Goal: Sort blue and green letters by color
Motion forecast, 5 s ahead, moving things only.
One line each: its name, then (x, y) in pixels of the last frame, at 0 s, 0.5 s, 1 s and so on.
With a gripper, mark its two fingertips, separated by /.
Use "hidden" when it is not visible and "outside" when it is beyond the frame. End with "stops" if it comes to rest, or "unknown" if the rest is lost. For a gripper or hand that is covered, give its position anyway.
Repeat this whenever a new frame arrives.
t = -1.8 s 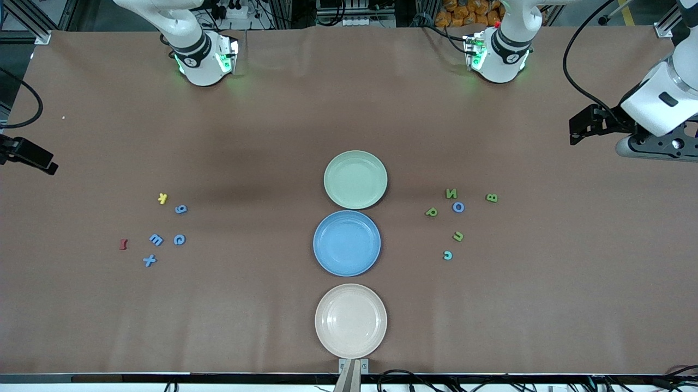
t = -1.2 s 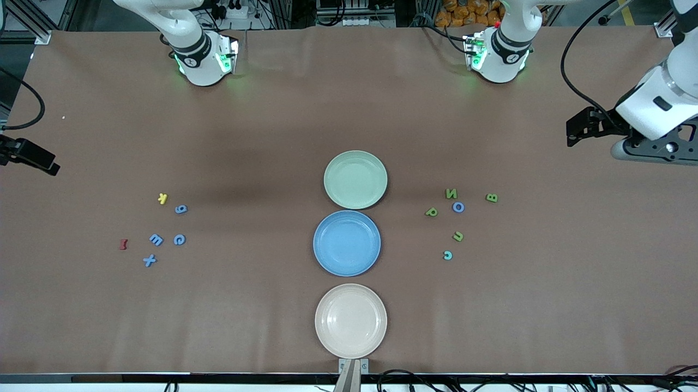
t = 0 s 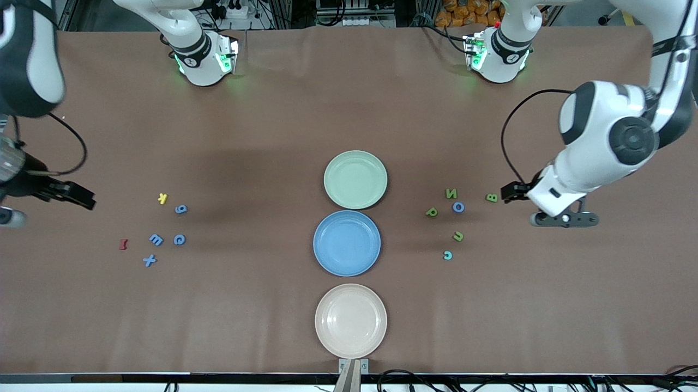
blue letter g: (181, 209) (181, 209) (181, 209) (181, 209) (181, 209) (181, 209) (181, 209) (181, 210) (188, 219) (217, 230) (268, 236)
robot's left gripper: (505, 201)/(541, 201) (457, 201)/(489, 204) (420, 199)/(450, 209) (413, 205)/(440, 219) (415, 210)/(435, 230) (415, 205)/(434, 227) (422, 202)/(440, 223) (422, 201)/(440, 223) (428, 209)/(436, 218) stops
robot's right gripper: (52, 198)/(92, 205) (114, 211)/(145, 217) (147, 212)/(173, 218) (162, 205)/(186, 212) (171, 204)/(194, 211) (176, 205)/(193, 210) (177, 206)/(191, 210) (179, 207)/(189, 210) (182, 216)/(192, 219) (216, 227)/(226, 231) (265, 240)/(275, 243)

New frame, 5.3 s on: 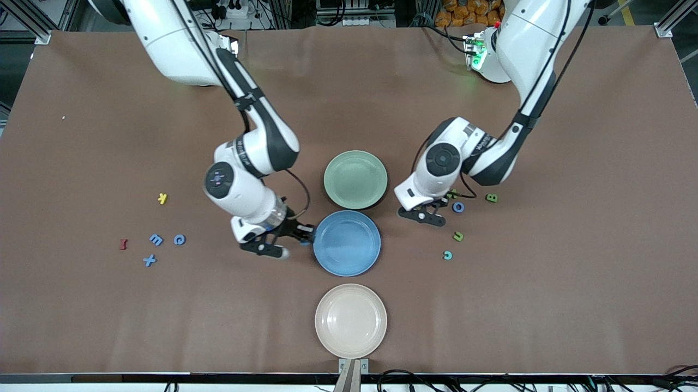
blue letter g: (306, 238) (326, 239) (340, 240) stops
robot's left gripper: (414, 203)/(423, 205) (382, 184)/(391, 185) (360, 175)/(368, 176) (361, 184)/(387, 185) (406, 219)/(436, 220) (431, 230)/(462, 234) (454, 234)/(483, 245) (443, 225)/(466, 244) (444, 229)/(467, 249) (444, 231)/(469, 248) (447, 232)/(473, 247)
robot's right gripper: (302, 237)/(313, 239) (331, 232)/(345, 234) (313, 231)/(340, 236) (262, 244)/(290, 250) (202, 251)/(232, 251) (153, 246)/(183, 243) (150, 247)/(179, 245) (158, 243)/(186, 241) (166, 243)/(187, 242) (173, 243)/(183, 243) (186, 246)/(195, 247)

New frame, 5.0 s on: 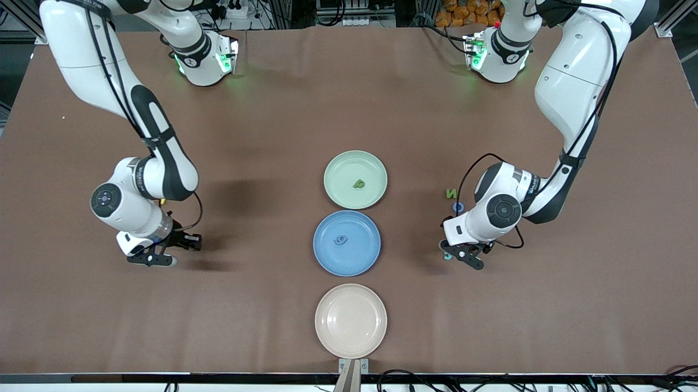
robot's left gripper: (448, 232)/(473, 247) (447, 232)/(472, 246) (449, 233)/(471, 245) (454, 238)/(462, 242) (453, 239)/(461, 242) (450, 231)/(459, 234) (453, 214)/(461, 217) (424, 198)/(432, 200) (396, 196)/(404, 196) (382, 196)/(390, 195) (365, 182)/(374, 181)
robot's right gripper: (188, 247)/(198, 247) (219, 246)/(228, 250) (256, 240)/(265, 244) (302, 237)/(312, 241) (328, 227)/(337, 230) (329, 222)/(350, 232) (297, 229)/(324, 238) (236, 250)/(264, 258) (182, 262)/(211, 265) (148, 263)/(177, 265) (122, 263)/(151, 263)

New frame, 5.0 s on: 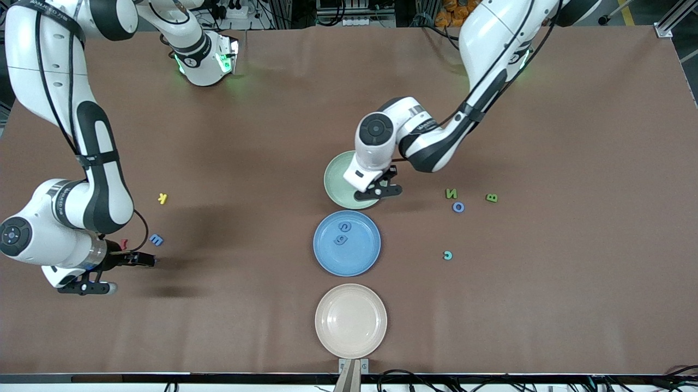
blue letter x: hidden (149, 260) (149, 260) (149, 260) hidden hidden hidden hidden hidden hidden (339, 246)
robot's left gripper: (367, 184)/(375, 183) (359, 175)/(367, 174) (356, 173)/(365, 171) (355, 186)/(379, 180) (428, 235)/(457, 222) (455, 235)/(485, 223) (452, 226)/(481, 216) (450, 207)/(477, 198) (443, 199)/(469, 193) (436, 197)/(462, 191) (433, 194)/(459, 189)
robot's right gripper: (123, 262)/(153, 263) (127, 266)/(156, 267) (134, 260)/(161, 261) (140, 262)/(156, 263) (141, 262)/(155, 263) (142, 262)/(154, 263) (153, 265)/(165, 267) (196, 269)/(208, 273) (256, 264)/(267, 268) (309, 251)/(321, 255) (330, 240)/(349, 245)

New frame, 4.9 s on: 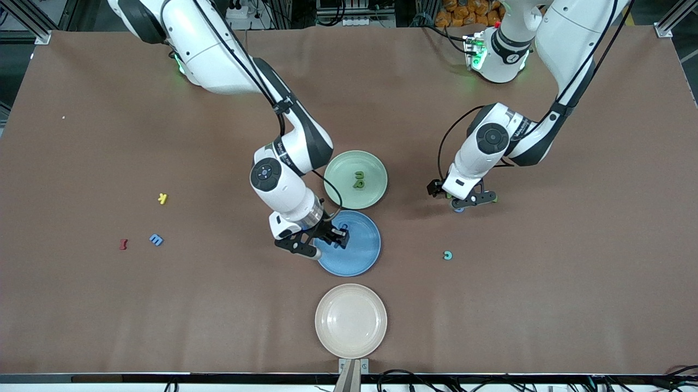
green letter N: (452, 194) hidden hidden hidden hidden hidden hidden hidden (347, 180) stops
robot's left gripper: (434, 195)/(460, 189) (434, 194)/(460, 190) (438, 196)/(464, 193) (442, 197)/(457, 196) (438, 198)/(447, 197) (404, 189)/(414, 188) (351, 167)/(361, 166) (337, 173)/(356, 170) (363, 189)/(390, 183) (414, 213)/(440, 204) (449, 213)/(475, 201)
robot's right gripper: (331, 242)/(345, 246) (320, 241)/(347, 249) (272, 255)/(300, 261) (204, 269)/(232, 275) (158, 260)/(184, 270) (143, 246)/(167, 258) (140, 237)/(163, 249) (142, 234)/(164, 247) (147, 235)/(164, 245) (151, 238)/(161, 243) (159, 246)/(169, 251)

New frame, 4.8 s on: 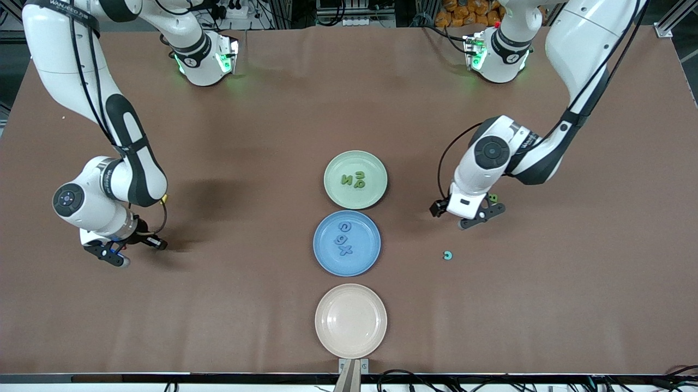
green letter B: (492, 198) hidden hidden (492, 198) (492, 198) (492, 198) (492, 198) (492, 198) (489, 203) (485, 208) (483, 211)
robot's left gripper: (438, 215)/(464, 203) (459, 208)/(484, 196) (474, 203)/(497, 190) (487, 214)/(502, 192) (483, 212)/(494, 189) (484, 214)/(493, 190) (486, 216)/(494, 192) (487, 217)/(494, 193) (486, 217)/(493, 195) (487, 212)/(489, 205) (478, 225)/(481, 218)
robot's right gripper: (153, 241)/(163, 246) (177, 253)/(187, 258) (232, 258)/(242, 263) (284, 252)/(295, 255) (315, 241)/(327, 243) (330, 231)/(350, 234) (303, 239)/(330, 243) (247, 257)/(276, 261) (175, 276)/(205, 277) (113, 278)/(145, 277) (68, 253)/(104, 251)

